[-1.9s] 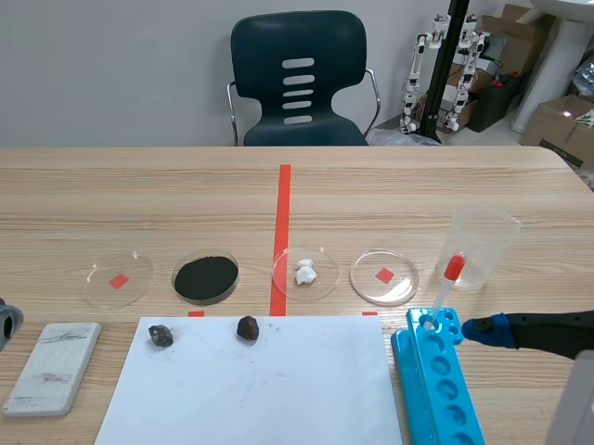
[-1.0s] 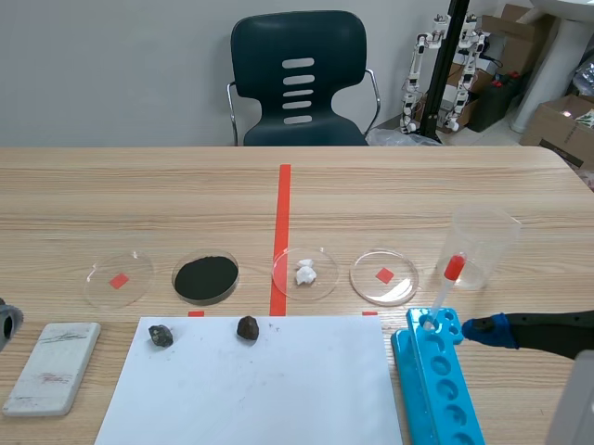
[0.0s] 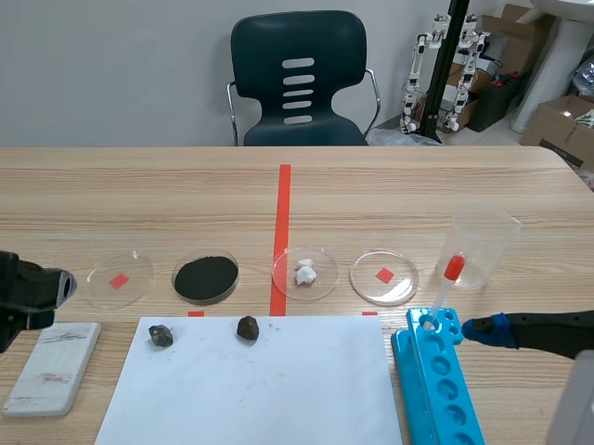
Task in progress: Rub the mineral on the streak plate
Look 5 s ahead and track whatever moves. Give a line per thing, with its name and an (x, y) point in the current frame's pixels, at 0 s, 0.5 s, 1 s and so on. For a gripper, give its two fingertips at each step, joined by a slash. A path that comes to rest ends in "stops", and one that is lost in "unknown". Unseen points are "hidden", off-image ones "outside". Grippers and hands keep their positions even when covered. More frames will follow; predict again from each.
brown mineral rock: hidden (44, 314) (54, 317) (57, 329) (61, 335) (72, 333) (75, 331) (52, 333) (74, 331) (44, 337) (49, 336)
robot's left gripper: (44, 279)/(60, 281) (41, 307)/(56, 305) (54, 312)/(68, 310) (53, 329)/(67, 327) (59, 333)/(73, 330) (64, 331)/(78, 328) (63, 329)/(77, 327) (62, 329)/(75, 327) (54, 331)/(68, 329) (66, 331)/(79, 329) (47, 330)/(61, 329)

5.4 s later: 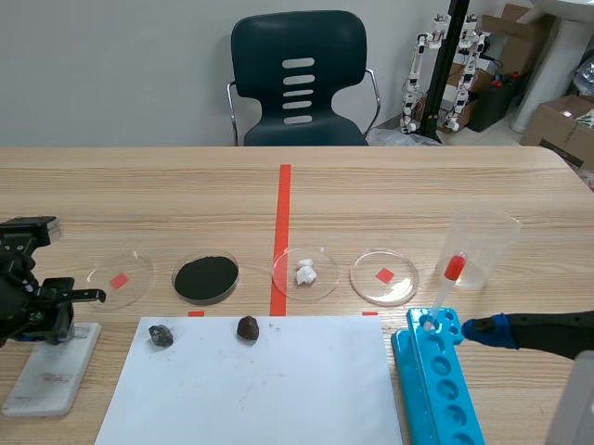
brown mineral rock: (53, 336) (49, 336) (46, 336) (1, 333) hidden hidden hidden (85, 323) (110, 296) stops
robot's left gripper: (57, 331)/(71, 329) (84, 329)/(96, 327) (34, 332)/(49, 331) outside/(4, 324) (1, 329)/(17, 328) (38, 300)/(53, 300) (62, 320)/(77, 323) (99, 326)/(114, 337) (112, 288)/(128, 299) stops

